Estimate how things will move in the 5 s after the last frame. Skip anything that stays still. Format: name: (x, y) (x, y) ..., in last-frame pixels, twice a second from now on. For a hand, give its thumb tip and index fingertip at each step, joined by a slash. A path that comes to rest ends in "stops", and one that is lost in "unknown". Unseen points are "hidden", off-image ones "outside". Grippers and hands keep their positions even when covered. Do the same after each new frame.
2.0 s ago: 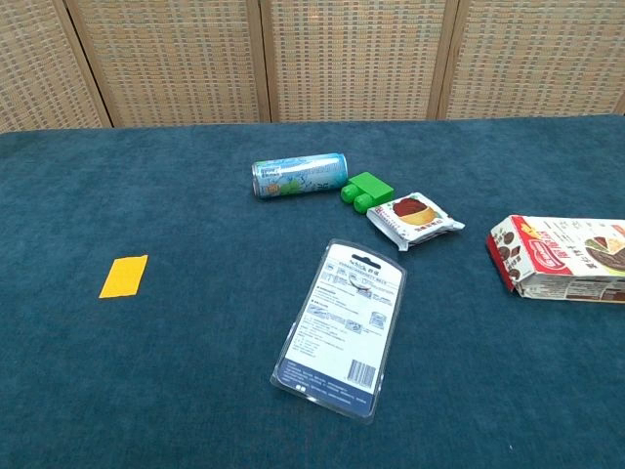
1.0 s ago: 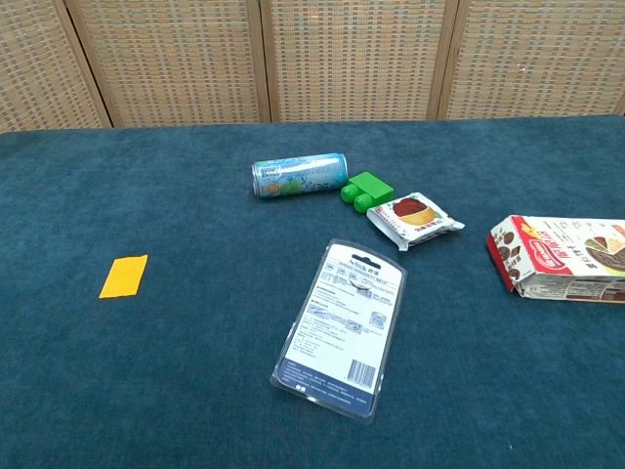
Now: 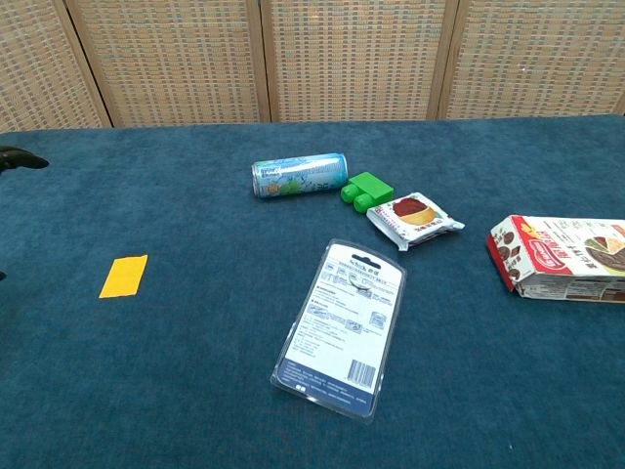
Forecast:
five-fingered robot hand: (3, 276)/(47, 164) (76, 289)/(113, 197) (107, 293)/(141, 211) (112, 295)/(146, 218) (114, 298)/(148, 224) (117, 286)/(149, 217) (117, 272)/(147, 207) (115, 274)/(145, 208) (111, 271)/(128, 245) (113, 277)/(124, 263) (109, 281)/(116, 271)

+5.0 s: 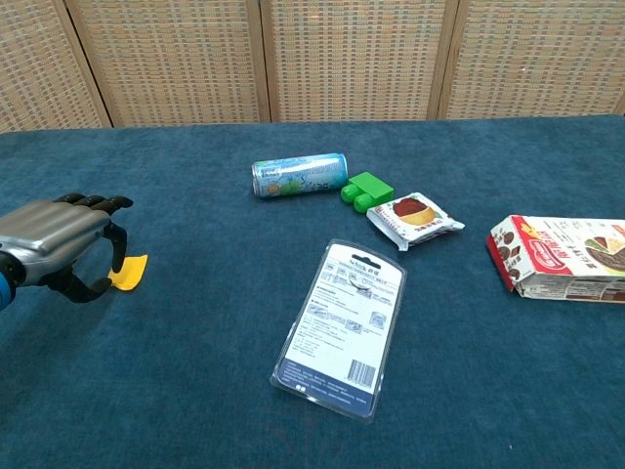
yellow tape strip: (127, 273) (126, 273) (126, 273) (125, 273) (125, 273) (125, 273) (125, 273) (126, 270) (126, 267) (125, 260) (128, 245)
five-fingered robot hand: (109, 281)/(116, 271) (107, 287)/(111, 269) (106, 288)/(111, 271) (111, 289)/(112, 278) (113, 288)/(113, 276) (114, 288)/(114, 276) (115, 287)/(117, 277) (115, 282)/(118, 274) (115, 275)/(118, 267) (115, 259)/(119, 248) (120, 241)/(124, 232)

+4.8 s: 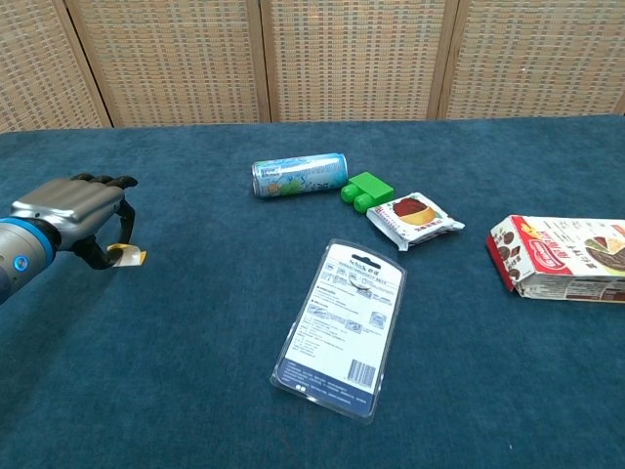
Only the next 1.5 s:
yellow tape strip: (127, 255) (130, 231) (131, 207) (66, 228)
five-fingered robot hand: (119, 252)/(123, 243) (122, 224)/(125, 216) (122, 198)/(125, 184) (55, 214)/(75, 137)

